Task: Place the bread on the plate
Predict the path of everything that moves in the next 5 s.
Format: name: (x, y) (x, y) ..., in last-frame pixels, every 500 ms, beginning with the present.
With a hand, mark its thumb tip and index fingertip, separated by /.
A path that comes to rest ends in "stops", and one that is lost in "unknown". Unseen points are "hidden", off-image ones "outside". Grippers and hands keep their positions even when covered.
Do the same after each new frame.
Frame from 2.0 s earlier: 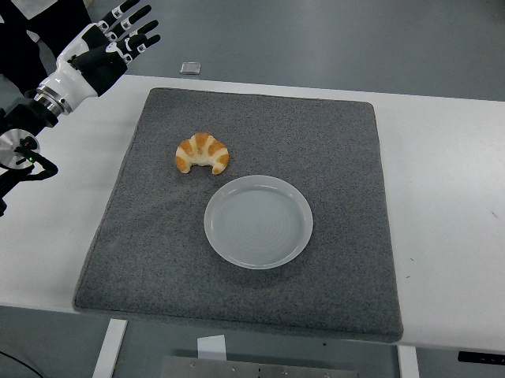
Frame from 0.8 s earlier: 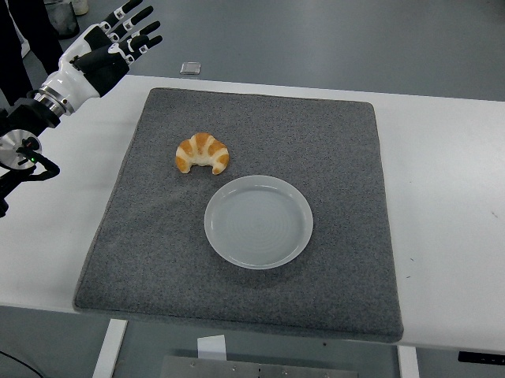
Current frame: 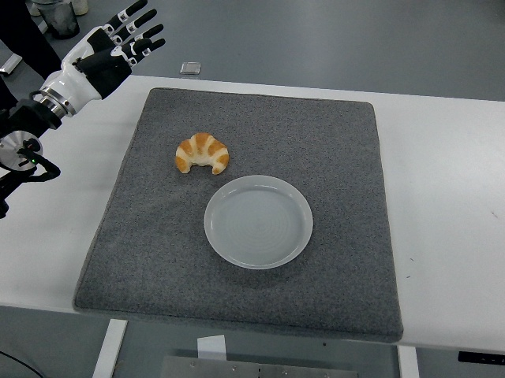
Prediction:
croissant: (202, 153) (202, 153) (202, 153) (202, 153) (202, 153) (202, 153) (202, 153) (203, 153) (201, 147) (153, 89) hidden
black and white robot hand: (151, 42)/(146, 2) outside (129, 9)/(160, 0) (166, 110)/(191, 49) (188, 147)/(210, 91) (211, 169)/(228, 114) (212, 170)/(227, 118) (213, 167)/(226, 136) (211, 157)/(222, 135) (165, 100)/(175, 76) outside

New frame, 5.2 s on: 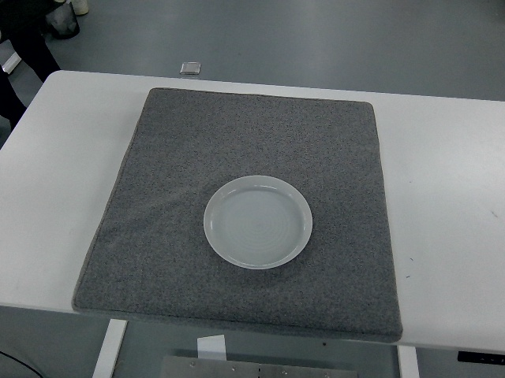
croissant: hidden (304, 37) (284, 93) (273, 167) (265, 208) (260, 213) (257, 215) (256, 217) (257, 214) (257, 211) (258, 208)
black and white robot hand: outside (312, 60)/(343, 32) (291, 113)/(321, 90) (278, 181)/(306, 164) (270, 220)/(296, 204) (265, 224)/(289, 208) (263, 227)/(286, 211) (262, 230)/(285, 212) (263, 226)/(287, 207) (264, 228)/(290, 198) (265, 231)/(301, 173)

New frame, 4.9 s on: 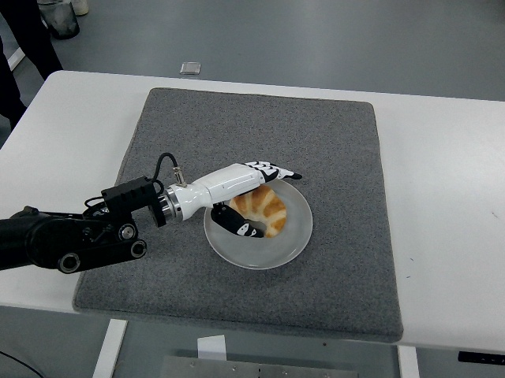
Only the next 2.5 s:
black and white robot hand: (264, 235)/(301, 177) (276, 188)/(307, 120) (290, 133)/(314, 53) outside outside (171, 13)/(154, 0)

